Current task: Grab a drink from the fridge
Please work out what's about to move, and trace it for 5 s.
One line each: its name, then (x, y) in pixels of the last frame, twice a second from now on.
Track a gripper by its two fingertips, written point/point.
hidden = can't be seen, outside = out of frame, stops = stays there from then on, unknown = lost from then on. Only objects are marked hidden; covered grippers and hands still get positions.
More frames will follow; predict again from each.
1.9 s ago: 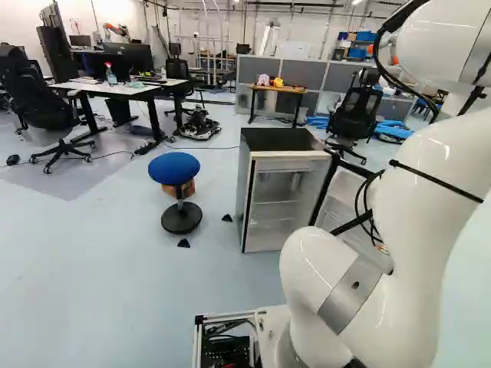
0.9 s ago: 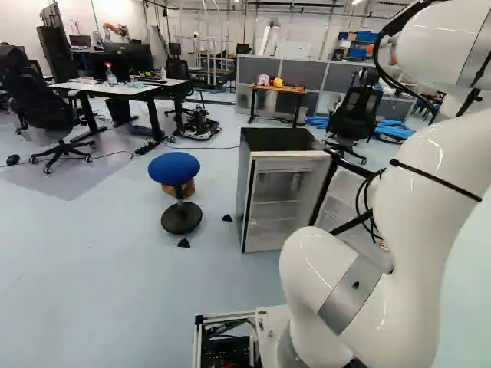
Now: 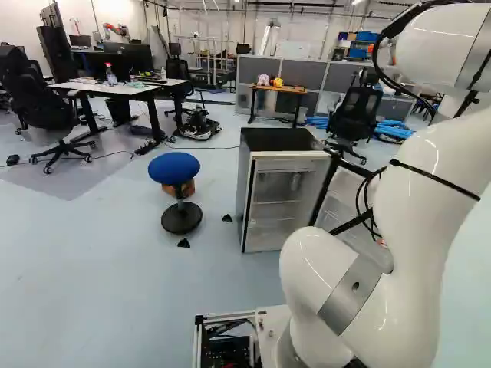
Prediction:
robot's right gripper: (385, 204)/(411, 217) (385, 204)/(411, 217) (384, 206)/(409, 219) (389, 209)/(404, 217) (389, 209)/(403, 216) (389, 210)/(403, 217) (390, 209)/(404, 216) (391, 205)/(405, 212) (386, 205)/(400, 213) (375, 206)/(389, 214) (355, 203)/(369, 209)

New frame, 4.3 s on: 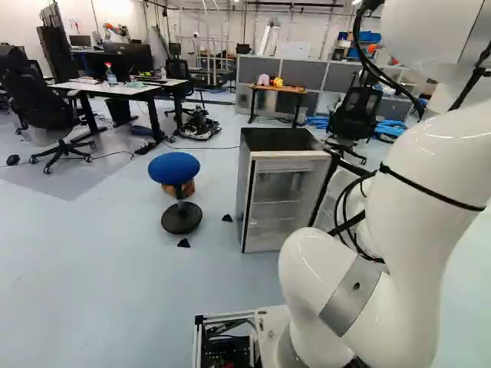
robot's right gripper: (380, 206)/(395, 213) (364, 205)/(378, 212) (343, 194)/(357, 199) (329, 185)/(342, 189) (315, 180)/(328, 182) (302, 174)/(314, 175) (292, 171)/(304, 171) (289, 168)/(301, 168) (289, 165)/(301, 165) (289, 165)/(300, 164) (287, 155)/(298, 155)

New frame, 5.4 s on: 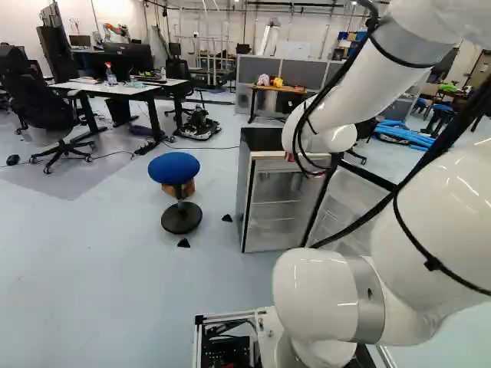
red soda can: (291, 153) (288, 144) (286, 141) (283, 137) (280, 135) stops
robot's right gripper: (285, 146)/(296, 145) (283, 138)/(294, 138) (280, 134)/(290, 134) (279, 131)/(288, 132) (276, 129)/(285, 130) (275, 127)/(284, 129) (274, 128)/(282, 129) (273, 129)/(282, 131) (271, 129)/(285, 131) (266, 128)/(292, 132) (272, 132)/(298, 136)

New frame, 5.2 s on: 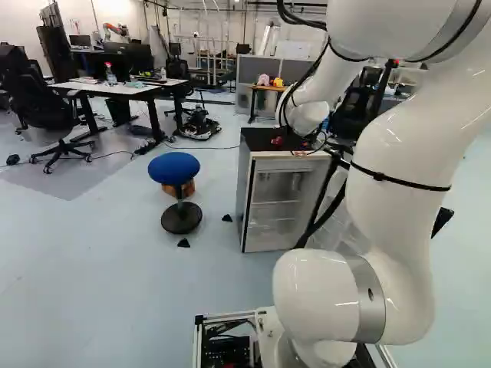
robot's right gripper: (275, 137)/(302, 141) (286, 143)/(314, 148) (298, 144)/(329, 151) (310, 149)/(342, 156) (322, 151)/(355, 159) (333, 151)/(366, 161) (342, 151)/(374, 165) (350, 151)/(380, 168) (361, 153)/(392, 170) (369, 158)/(401, 177) (375, 163)/(406, 183)

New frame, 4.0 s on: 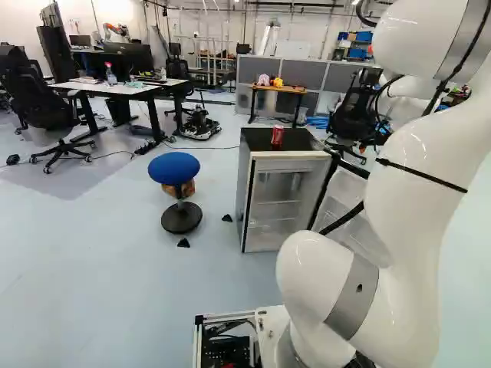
mini fridge door: (371, 225) (371, 225) (371, 225) (371, 225) (371, 225) (370, 226) (365, 227) (358, 230) (351, 231) (344, 232) (333, 232)
robot's right gripper: (361, 153)/(392, 170) (369, 158)/(401, 177) (375, 163)/(406, 183) (376, 167)/(407, 187) (372, 173)/(401, 193) (371, 176)/(400, 196) (371, 179)/(401, 201) (371, 183)/(401, 207) (368, 187)/(400, 212) (363, 191)/(395, 218) (355, 195)/(389, 222)

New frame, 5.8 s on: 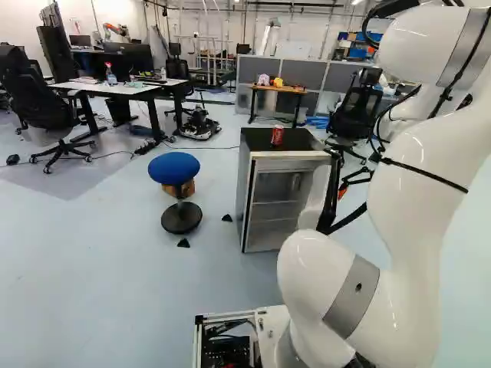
mini fridge door: (316, 232) (306, 229) (298, 226) (297, 225) (296, 225) (296, 225) (296, 225) (296, 225) (294, 223) (290, 220) (288, 218)
robot's right gripper: (339, 200)/(376, 226) (329, 203)/(366, 226) (318, 201)/(354, 221) (315, 197)/(350, 214) (316, 194)/(351, 212) (322, 201)/(359, 219) (327, 209)/(368, 221) (321, 207)/(360, 212) (311, 201)/(347, 201) (301, 198)/(335, 196) (294, 192)/(327, 189)

